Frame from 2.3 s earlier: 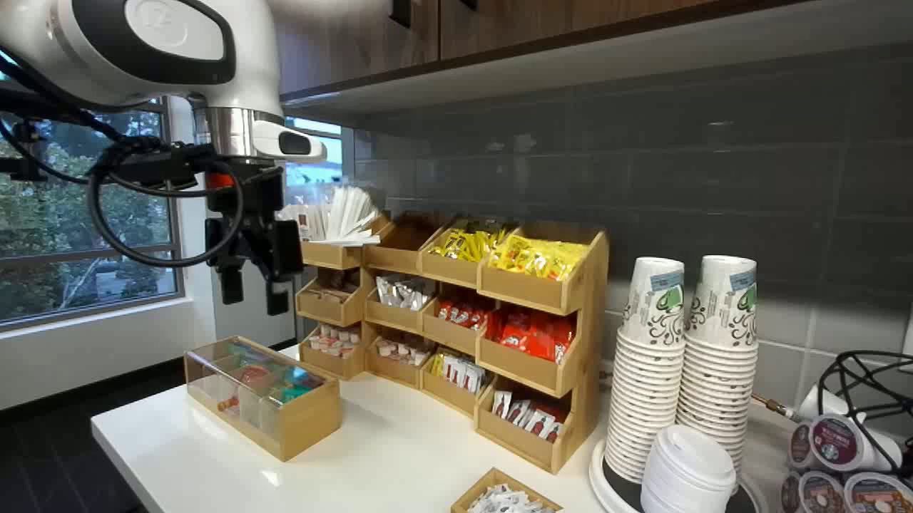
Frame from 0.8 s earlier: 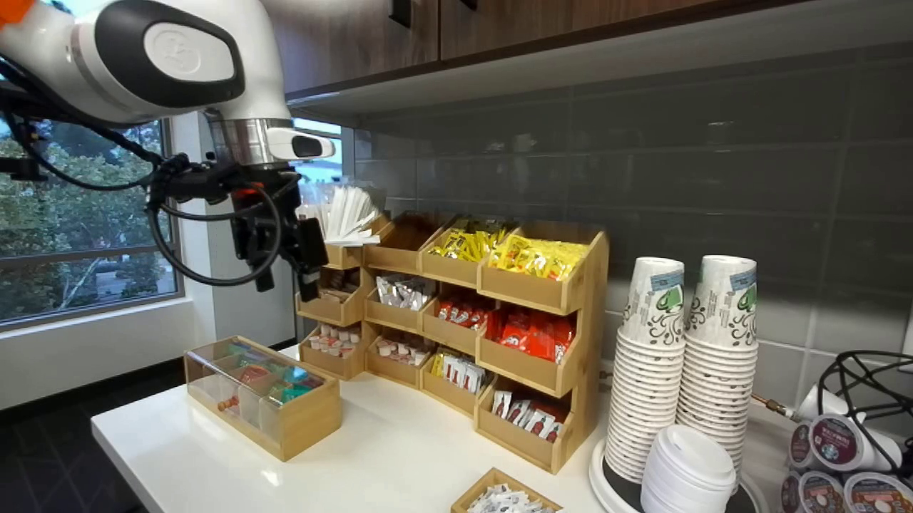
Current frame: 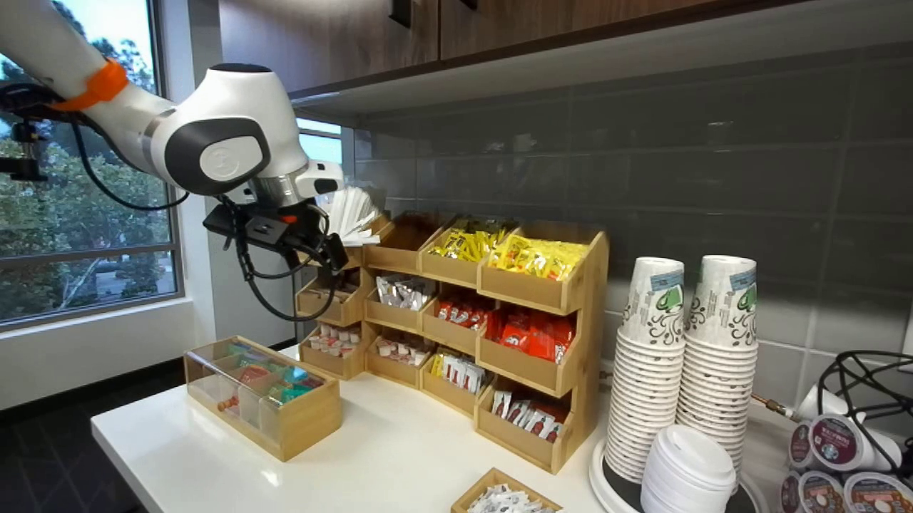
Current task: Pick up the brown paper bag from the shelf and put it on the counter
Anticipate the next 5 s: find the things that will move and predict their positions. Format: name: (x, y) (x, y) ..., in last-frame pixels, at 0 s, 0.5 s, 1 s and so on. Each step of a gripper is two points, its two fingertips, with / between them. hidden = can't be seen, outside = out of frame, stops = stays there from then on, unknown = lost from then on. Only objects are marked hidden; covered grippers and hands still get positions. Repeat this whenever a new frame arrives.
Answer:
gripper: (336, 282)/(299, 270) (340, 279)/(304, 268) (338, 283)/(301, 274) (336, 291)/(300, 282) (329, 293)/(296, 282) (338, 293)/(309, 279) (344, 299)/(322, 281) stops

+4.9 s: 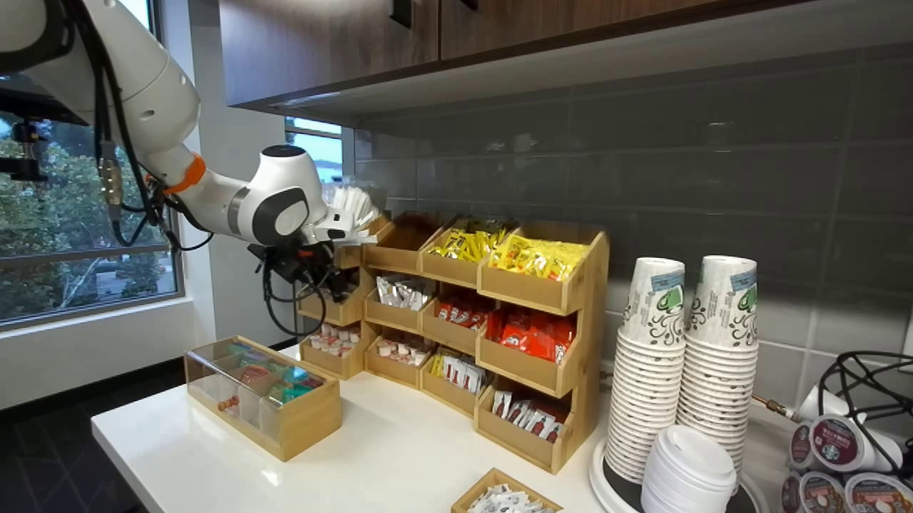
gripper: (340, 299)/(322, 286) (340, 300)/(325, 289) (343, 300)/(329, 290) (347, 300)/(334, 289) (349, 299)/(338, 287) (349, 298)/(337, 287) (349, 291)/(334, 281) (351, 291)/(334, 282) (355, 293)/(337, 285) (354, 297)/(336, 290) (353, 297)/(340, 292)

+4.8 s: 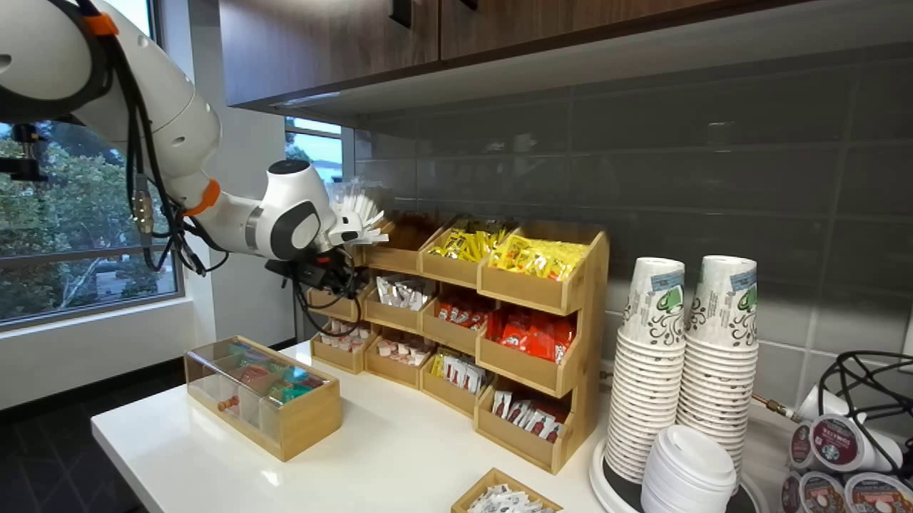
gripper: (354, 297)/(339, 291) (352, 296)/(344, 293) (349, 294)/(348, 294) (349, 291)/(348, 291) (349, 287)/(348, 287) (350, 275)/(349, 274) (349, 276)/(348, 275) (355, 281)/(345, 276) (357, 281)/(344, 276) (351, 283)/(349, 282) (351, 283)/(350, 283)

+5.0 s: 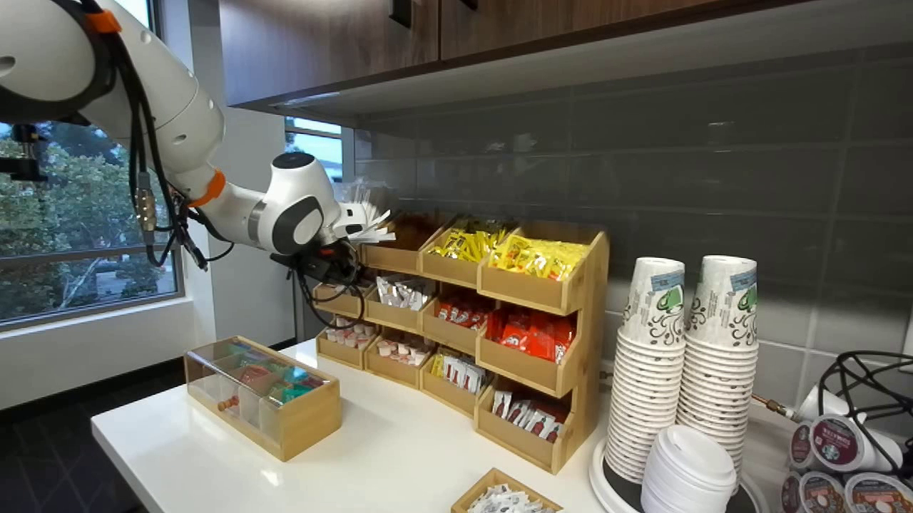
small brown paper packet: (348, 291) (347, 290) (346, 288) (342, 283) (342, 278) (341, 274) (343, 287) (349, 304) (356, 333) (344, 375) (346, 399)
gripper: (351, 283)/(350, 283) (347, 274)/(346, 274) (347, 273)/(346, 273) (344, 269)/(344, 269) (342, 258)/(342, 258) (338, 257)/(338, 256) (333, 272)/(333, 272) (351, 286)/(351, 286) (364, 316)/(364, 316) (350, 356)/(350, 356) (352, 381)/(352, 380)

